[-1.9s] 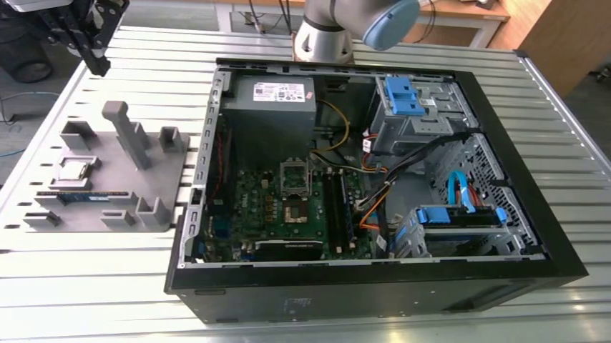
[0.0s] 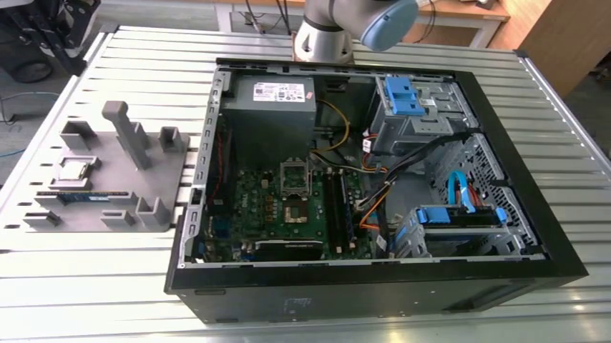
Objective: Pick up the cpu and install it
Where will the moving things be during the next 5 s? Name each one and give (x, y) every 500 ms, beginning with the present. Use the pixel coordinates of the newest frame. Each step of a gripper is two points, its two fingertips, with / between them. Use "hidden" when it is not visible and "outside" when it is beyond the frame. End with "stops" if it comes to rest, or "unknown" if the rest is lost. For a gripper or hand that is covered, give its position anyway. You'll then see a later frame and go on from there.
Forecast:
gripper: (80, 81)/(79, 81) (77, 81)/(77, 81) (77, 81)/(76, 81) (75, 82)/(75, 82) (72, 82)/(71, 82) (69, 84)/(69, 84) (66, 87)/(66, 87) (63, 90)/(62, 90) stops

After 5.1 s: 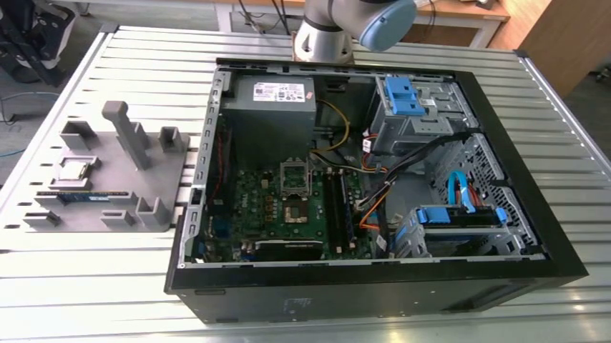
gripper: (59, 93)/(58, 93) (56, 95)/(55, 95) (52, 97)/(52, 97) (48, 99)/(48, 99) (44, 102)/(43, 102) (40, 105)/(40, 105) (38, 108)/(37, 108) (39, 113)/(39, 113) (42, 118)/(42, 118) (44, 124)/(44, 124) (46, 129)/(46, 129)

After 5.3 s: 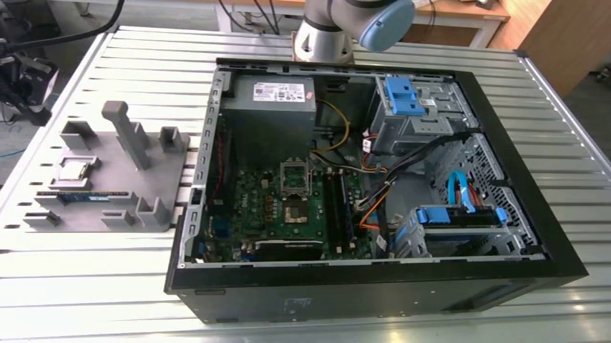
gripper: (47, 133)/(47, 133) (50, 138)/(50, 138) (53, 142)/(52, 142) (54, 145)/(53, 145) (53, 147)/(53, 147) (53, 150)/(52, 150) (55, 154)/(55, 154) (59, 158)/(58, 158) (61, 161)/(60, 161) (63, 164)/(63, 164) (65, 166)/(64, 166)

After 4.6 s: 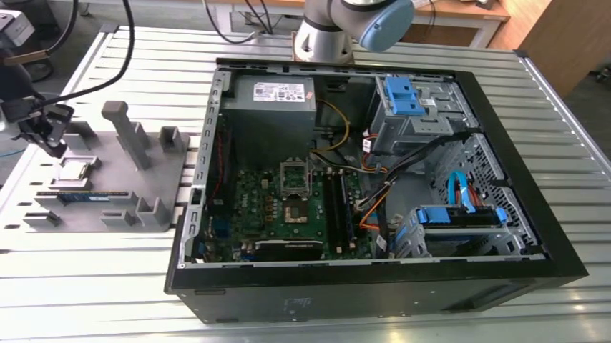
gripper: (63, 164)/(63, 164) (65, 167)/(65, 167) (68, 170)/(67, 170) (69, 173)/(69, 173) (70, 174)/(70, 174) (71, 174)/(70, 174) (71, 174)/(71, 174) (71, 174)/(71, 174) (73, 175)/(69, 175) (79, 175)/(63, 174) (82, 174)/(58, 174)

